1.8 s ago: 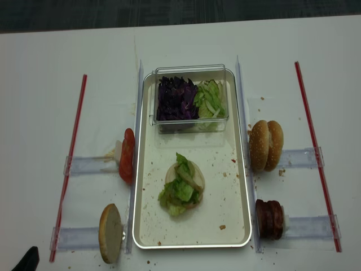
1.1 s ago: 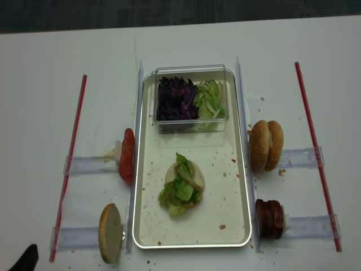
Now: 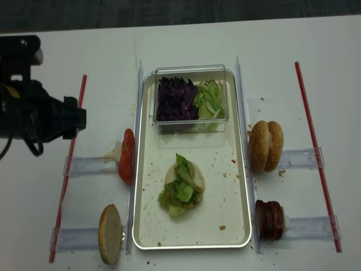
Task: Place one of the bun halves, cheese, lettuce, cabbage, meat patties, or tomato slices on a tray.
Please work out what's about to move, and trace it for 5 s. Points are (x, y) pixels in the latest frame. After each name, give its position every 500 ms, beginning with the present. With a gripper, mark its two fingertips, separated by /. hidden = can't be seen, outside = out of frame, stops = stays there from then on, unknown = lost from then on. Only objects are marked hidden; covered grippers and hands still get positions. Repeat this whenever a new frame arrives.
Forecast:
black robot gripper: (73, 102)/(84, 115) (71, 120)/(90, 128) (68, 138)/(97, 140) (87, 140)/(116, 141) (102, 143)/(131, 146) (108, 153)/(136, 156) (117, 157)/(140, 159) (121, 156)/(141, 157) (122, 155)/(140, 156) (123, 155)/(138, 156) (125, 155)/(137, 156)

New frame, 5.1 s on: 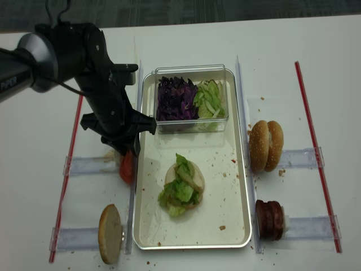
overlapping red tomato slices: (129, 153) (128, 153) (128, 152) (127, 151) (126, 150) (125, 147) (125, 142) (147, 150) (164, 145) (174, 141) (181, 145)
black robot gripper: (125, 155)/(136, 156) (125, 154)/(134, 155) (125, 153)/(131, 154) (124, 152)/(129, 154) (123, 152)/(128, 154) (122, 146)/(127, 147) (120, 141)/(125, 143) (143, 151)/(149, 151) (162, 147)/(167, 146) (171, 144)/(177, 142) (178, 147)/(184, 145)

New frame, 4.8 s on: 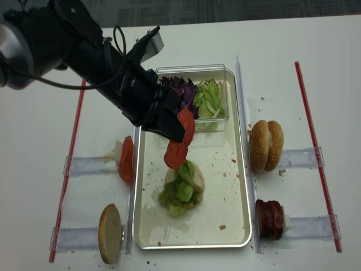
overlapping red tomato slices: (180, 139) (183, 157) (185, 178) (185, 182) (183, 180) (182, 179) (182, 179) (180, 181) stops
black robot gripper: (178, 141)/(183, 139) (180, 159)/(185, 157) (181, 178)/(187, 177) (180, 181)/(185, 180) (178, 179)/(183, 177) (177, 177)/(182, 176) (176, 177)/(182, 175) (173, 180)/(186, 170) (171, 181)/(188, 167) (170, 180)/(190, 165) (171, 178)/(191, 162)

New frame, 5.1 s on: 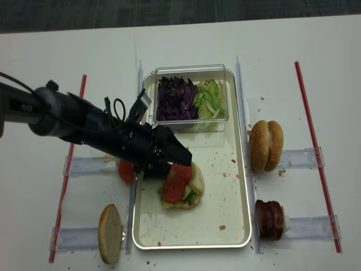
black robot gripper: (171, 178)/(191, 162) (171, 177)/(190, 165) (171, 174)/(192, 168) (163, 161)/(188, 166) (150, 137)/(177, 151) (141, 124)/(170, 143) (130, 116)/(159, 137) (98, 105)/(129, 119) (64, 105)/(96, 111) (59, 102)/(82, 117) (60, 98)/(71, 125)

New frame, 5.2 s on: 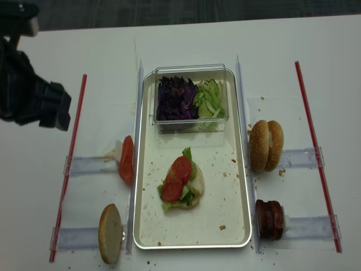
black robot gripper: (60, 96)/(67, 128) (30, 161)/(47, 180) (13, 243)/(43, 235) (14, 267)/(43, 246) (29, 253)/(40, 248) (34, 248)/(38, 249) (33, 246)/(37, 248) (31, 244)/(35, 245) stops

